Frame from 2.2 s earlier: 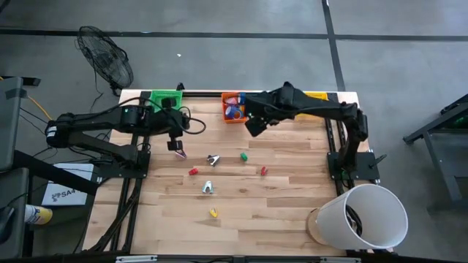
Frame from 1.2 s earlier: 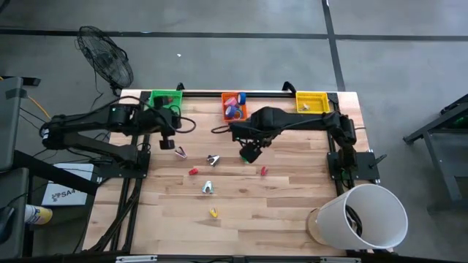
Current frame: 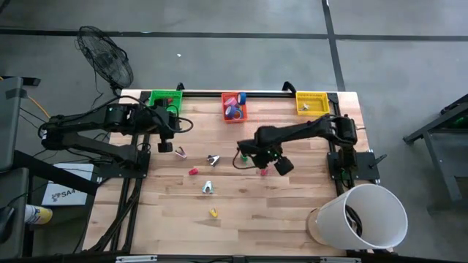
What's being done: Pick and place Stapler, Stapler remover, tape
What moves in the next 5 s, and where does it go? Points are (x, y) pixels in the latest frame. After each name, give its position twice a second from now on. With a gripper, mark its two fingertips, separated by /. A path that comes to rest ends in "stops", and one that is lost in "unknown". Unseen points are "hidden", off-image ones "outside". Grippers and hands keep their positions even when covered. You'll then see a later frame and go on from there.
small red stapler: (263, 171) hidden hidden hidden hidden hidden hidden (241, 137) (228, 114) (223, 110) (221, 111)
robot's left gripper: (181, 122)/(181, 127) (181, 122)/(181, 127) (181, 122)/(181, 127) (181, 122)/(181, 127) (181, 122)/(181, 127) (181, 122)/(181, 127) (181, 122)/(181, 127) (194, 113)/(195, 118) (206, 104)/(208, 109) (211, 109)/(211, 115) (212, 111)/(212, 115)
robot's right gripper: (282, 162)/(276, 153) (269, 167)/(262, 159) (272, 174)/(264, 167) (270, 178)/(262, 171) (268, 180)/(261, 174) (268, 178)/(264, 174) (267, 175)/(265, 173) (250, 143)/(249, 141) (232, 112)/(232, 109) (222, 107)/(222, 104) (222, 114)/(223, 110)

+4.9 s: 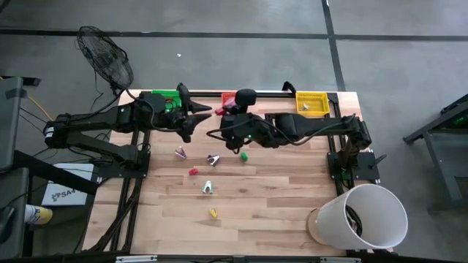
robot's left gripper: (211, 109)/(211, 114) (215, 113)/(215, 118) (214, 110)/(214, 115) (216, 112)/(215, 117) (217, 114)/(216, 118) (216, 113)/(216, 117) (216, 114)/(216, 116) (213, 111)/(212, 114) (195, 95)/(195, 97) (176, 91)/(177, 93) (173, 98)/(173, 99)
robot's right gripper: (224, 112)/(224, 109) (220, 115)/(221, 111) (220, 115)/(221, 112) (218, 117)/(219, 113) (216, 116)/(217, 113) (217, 117)/(218, 114) (217, 117)/(218, 114) (219, 113)/(222, 106) (232, 114)/(237, 106) (236, 112)/(241, 105) (242, 111)/(248, 103)

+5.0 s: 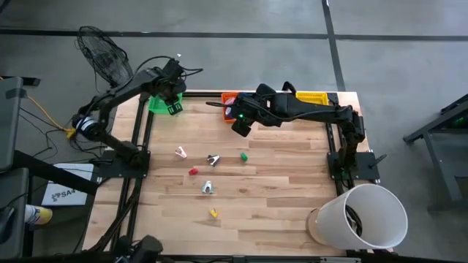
robot's left gripper: (173, 98)/(173, 99) (170, 103)/(171, 104) (169, 106)/(170, 109) (171, 96)/(174, 103) (182, 118)/(178, 125) (187, 131)/(177, 139) (184, 144)/(175, 152) (185, 143)/(175, 152) (186, 145)/(175, 154) stops

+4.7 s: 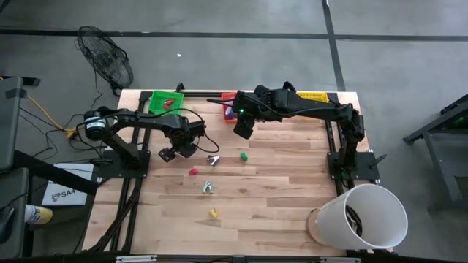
pink staple remover: (181, 153) hidden hidden hidden (201, 107) (205, 102) (207, 98) stops
robot's left gripper: (185, 146)/(175, 155) (183, 148)/(177, 153) (181, 149)/(179, 151) (188, 140)/(187, 142) (195, 113)/(194, 116) (202, 94)/(201, 98) (207, 93)/(206, 97) stops
robot's right gripper: (242, 116)/(246, 109) (242, 117)/(246, 109) (242, 117)/(246, 109) (240, 118)/(244, 110) (241, 113)/(245, 105) (219, 113)/(221, 103) (214, 106)/(215, 95) (212, 104)/(213, 94) (212, 101)/(213, 95) stops

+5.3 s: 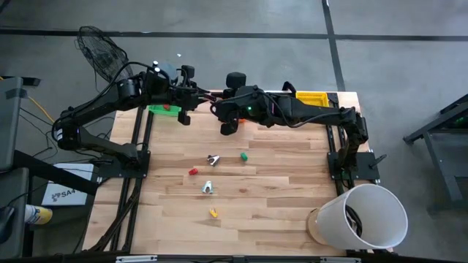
robot's left gripper: (209, 94)/(209, 98) (209, 94)/(208, 98) (208, 91)/(207, 99) (199, 89)/(198, 98) (195, 88)/(194, 97) (193, 92)/(192, 101) (193, 94)/(192, 103) (193, 94)/(192, 103) (193, 94)/(191, 103) (188, 99)/(186, 108) (183, 114)/(182, 122)
robot's right gripper: (213, 100)/(213, 94) (213, 100)/(214, 95) (215, 99)/(216, 94) (252, 87)/(255, 84) (280, 87)/(284, 86) (290, 101)/(293, 101) (299, 98)/(303, 100) (306, 102)/(310, 105) (303, 94)/(309, 98) (293, 82)/(301, 83) (279, 100)/(286, 95)

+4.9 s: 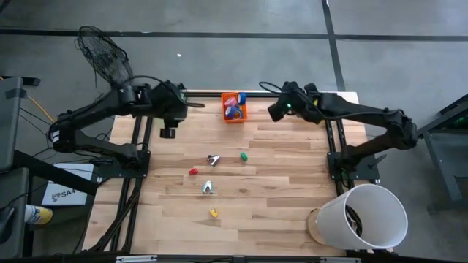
robot's left gripper: (184, 110)/(183, 118) (182, 147)/(182, 153) (188, 161)/(187, 167) (200, 150)/(202, 156) (198, 149)/(200, 155) (194, 163)/(193, 171) (192, 165)/(192, 173) (191, 165)/(192, 176) (190, 167)/(193, 177) (192, 169)/(193, 175) (192, 170)/(192, 172)
robot's right gripper: (279, 98)/(286, 94) (280, 108)/(287, 101) (281, 112)/(286, 104) (282, 118)/(287, 110) (281, 121)/(286, 114) stops

